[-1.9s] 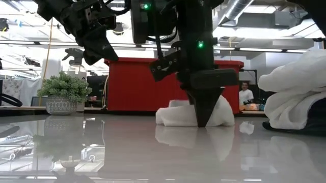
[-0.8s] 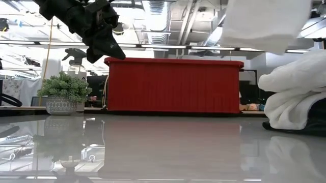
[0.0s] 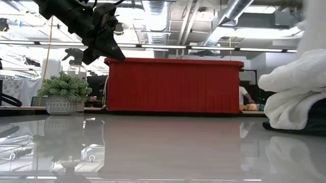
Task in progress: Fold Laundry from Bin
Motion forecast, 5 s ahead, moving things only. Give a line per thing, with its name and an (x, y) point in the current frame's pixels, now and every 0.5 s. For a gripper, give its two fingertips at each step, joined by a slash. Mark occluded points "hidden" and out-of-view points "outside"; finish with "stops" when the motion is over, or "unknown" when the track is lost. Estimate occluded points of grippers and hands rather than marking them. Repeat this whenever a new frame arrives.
small folded off-white cloth: (315, 31) (318, 53) stops
robot's left gripper: (125, 60)/(125, 60) (125, 61)/(125, 61) (134, 49)/(134, 49) (132, 51)/(134, 47) (132, 51)/(133, 47) (129, 55)/(131, 51) (128, 57)/(129, 53) (125, 60)/(127, 56) stops

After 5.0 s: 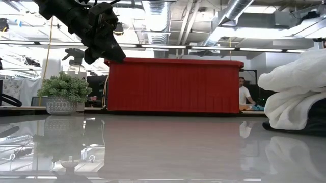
small folded off-white cloth: (316, 53) (316, 53) (316, 54) (316, 54) (316, 54) (316, 54) (316, 54) (314, 63) (313, 68) (313, 72) (309, 75)
large folded white towel: (295, 90) (295, 90) (295, 90) (295, 90) (295, 90) (295, 90) (295, 90) (295, 94) (294, 96) (294, 98) (288, 100)
robot's left gripper: (124, 61)/(125, 58) (131, 49)/(133, 43) (146, 17)/(146, 10) outside outside outside outside outside outside outside outside

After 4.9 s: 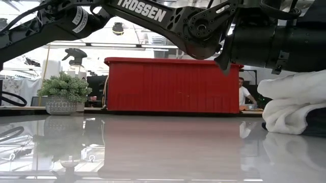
small folded off-white cloth: (313, 75) (291, 72) (283, 62) (241, 71) (215, 76) (212, 73) stops
large folded white towel: (293, 100) (265, 97) (239, 88) (224, 87) (214, 86) stops
folded black garment: (309, 124) (296, 112) (262, 99) (236, 102) (220, 104) stops
folded teal garment: hidden hidden (290, 125) (255, 120) (234, 117) stops
robot's left gripper: outside outside (251, 119)/(251, 119) (198, 103)/(198, 103) (190, 93)/(190, 89) (191, 76)/(190, 62) (186, 38)/(186, 20) outside outside outside outside
robot's right gripper: outside (300, 168)/(300, 168) outside (246, 131)/(246, 131) (243, 87)/(244, 90) (272, 49)/(277, 59) (247, 28)/(258, 38) (257, 11)/(264, 21) outside/(267, 3) outside outside

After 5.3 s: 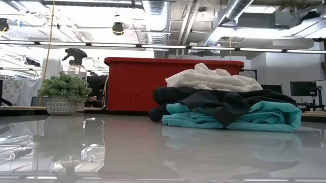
small folded off-white cloth: (212, 73) (212, 73) (212, 73) (212, 73) (212, 73) (212, 73) (212, 73) (214, 74) (212, 73) (211, 72) (212, 66)
large folded white towel: (213, 84) (213, 84) (213, 84) (213, 84) (213, 84) (213, 84) (213, 84) (211, 84) (209, 83) (208, 82) (209, 78)
folded black garment: (219, 104) (219, 104) (219, 104) (219, 104) (219, 104) (219, 104) (219, 104) (219, 103) (216, 103) (213, 102) (208, 101)
folded teal garment: (234, 116) (234, 116) (234, 116) (234, 116) (234, 116) (234, 116) (234, 116) (234, 116) (232, 116) (226, 116) (219, 116)
robot's left gripper: outside (135, 2)/outside outside (157, 8)/outside (171, 41)/(172, 21) (169, 71)/(175, 52) (167, 75)/(174, 57) (168, 88)/(176, 71) (175, 92)/(182, 74) (177, 88)/(183, 70) (177, 86)/(183, 68)
robot's right gripper: outside outside outside outside (269, 32)/(271, 45) (260, 67)/(269, 78) (228, 89)/(239, 100) (229, 102)/(236, 108) (227, 99)/(233, 105) (223, 94)/(229, 101) (227, 94)/(228, 94)

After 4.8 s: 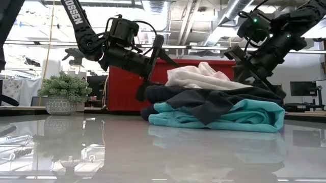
small folded off-white cloth: (211, 72) (214, 56) (225, 52) (234, 49) (234, 49) (231, 53) (222, 61) stops
large folded white towel: (208, 81) (212, 73) (231, 76) (246, 79) (246, 79) (239, 79) (223, 79) stops
folded teal garment: (220, 116) (217, 117) (223, 118) (228, 119) (228, 119) (225, 119) (215, 116) stops
robot's left gripper: (177, 87)/(183, 69) (179, 82)/(184, 64) (179, 82)/(184, 64) (177, 84)/(183, 66) (176, 89)/(182, 71) (173, 94)/(181, 77) (170, 99)/(178, 82) (173, 94)/(180, 76) (173, 89)/(178, 70) (170, 90)/(176, 72) (170, 70)/(173, 51)
robot's right gripper: (227, 99)/(235, 107) (233, 69)/(233, 69) (281, 80)/(283, 89) (283, 54)/(293, 76) outside (321, 138)/outside (269, 129)/(272, 126) (270, 97)/(275, 98) (259, 69)/(267, 75) (263, 65)/(270, 72) (259, 58)/(262, 65)

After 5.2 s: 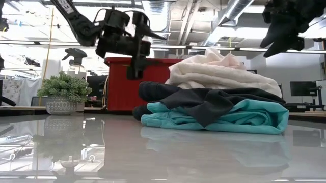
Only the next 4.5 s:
robot's left gripper: (164, 60)/(167, 40) (149, 28)/(150, 6) (154, 28)/(155, 6) (143, 46)/(149, 12) (151, 64)/(162, 35) (150, 72)/(164, 46) (149, 73)/(164, 49) (150, 70)/(164, 43) (144, 78)/(158, 54) (155, 93)/(170, 65)
robot's right gripper: (261, 52)/(265, 61) (267, 46)/(271, 59) (267, 46)/(271, 59) (264, 59)/(276, 73) (254, 88)/(269, 103) (252, 87)/(264, 101) (247, 85)/(259, 97) (240, 77)/(253, 94) (245, 86)/(264, 105) (240, 97)/(261, 117)

